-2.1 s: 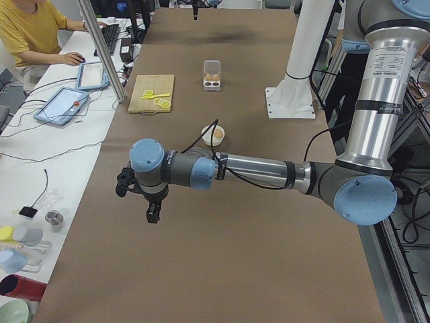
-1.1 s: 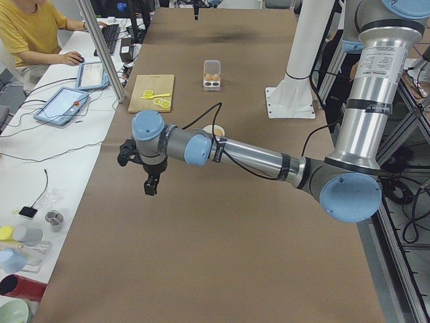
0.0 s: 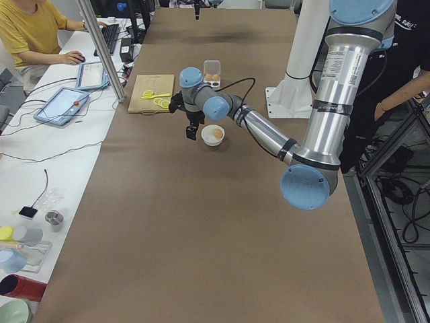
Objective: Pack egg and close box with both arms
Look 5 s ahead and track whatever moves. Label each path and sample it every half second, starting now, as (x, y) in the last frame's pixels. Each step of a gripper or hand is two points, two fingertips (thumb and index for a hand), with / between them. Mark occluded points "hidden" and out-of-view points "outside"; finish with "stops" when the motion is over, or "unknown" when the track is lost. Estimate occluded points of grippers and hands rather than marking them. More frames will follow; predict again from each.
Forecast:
robot's left gripper: (194, 139)/(202, 124) (206, 129)/(213, 116) (209, 130)/(216, 118) (209, 135)/(216, 124) (209, 137)/(215, 127) (212, 137)/(217, 127) (214, 137)/(219, 128) stops

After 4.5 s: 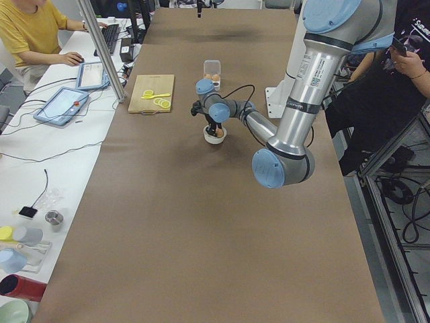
brown egg: (219, 133) (218, 132) (217, 131) (213, 125) (208, 116) hidden hidden hidden hidden (202, 74) (202, 75)
standing person's hand: (405, 52)/(390, 49) (404, 53)/(389, 53) (402, 54)/(387, 57) (399, 52)/(385, 56) (395, 48)/(382, 52) outside outside outside outside outside outside
robot's left gripper: (215, 136)/(220, 128) (216, 136)/(220, 130) (215, 135)/(219, 129) (209, 130)/(213, 123) (202, 112)/(206, 105) (196, 94)/(199, 87) (196, 80)/(198, 73) (201, 75)/(203, 68) (201, 75)/(202, 68) (202, 78)/(203, 71) (202, 80)/(203, 73)

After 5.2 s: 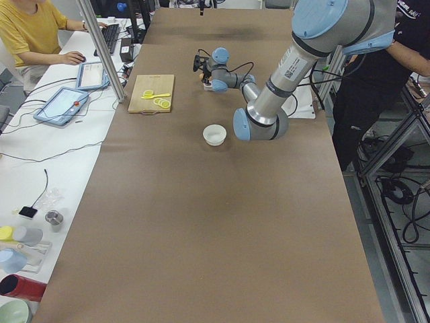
standing person's hand: outside outside outside outside (401, 42)/(385, 51) (402, 53)/(387, 59) (403, 64)/(388, 66) (408, 67)/(392, 70) (412, 70)/(396, 73) stops
robot's left gripper: (203, 81)/(204, 74) (206, 82)/(208, 75) (207, 82)/(209, 73) (206, 83)/(208, 69) (199, 86)/(202, 72) (183, 97)/(187, 81) (170, 112)/(175, 96) (159, 130)/(167, 114) (154, 148)/(164, 133) (154, 153)/(164, 138) (154, 153)/(164, 138)
robot's right gripper: (203, 12)/(203, 7) (203, 12)/(203, 7) (203, 12)/(203, 7) (202, 11)/(202, 6) (200, 12)/(200, 7) (201, 21)/(199, 17) (203, 33)/(200, 31) (205, 47)/(200, 47) (207, 57)/(203, 57) (209, 62)/(205, 61) (209, 63)/(204, 62)

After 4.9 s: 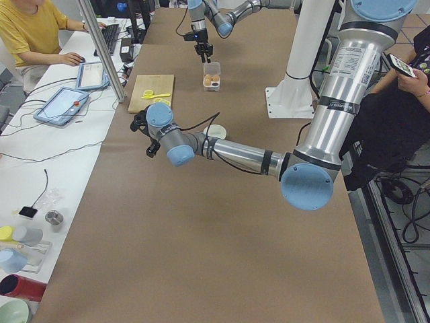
robot's left gripper: (154, 153)/(164, 138) (154, 153)/(165, 138) (155, 153)/(165, 138) (155, 153)/(165, 138) (155, 152)/(165, 137) (155, 153)/(165, 138) (155, 153)/(166, 138) (155, 158)/(165, 142) (152, 184)/(163, 166) (149, 208)/(160, 188) (151, 216)/(162, 195)
robot's right gripper: (209, 63)/(204, 62) (209, 62)/(202, 61) (203, 53)/(198, 52) (203, 51)/(200, 50) (208, 58)/(206, 58) (211, 63)/(208, 62) (212, 66)/(208, 65) (206, 56)/(200, 54) (196, 32)/(192, 29) (188, 16)/(186, 11) (188, 12)/(187, 4)

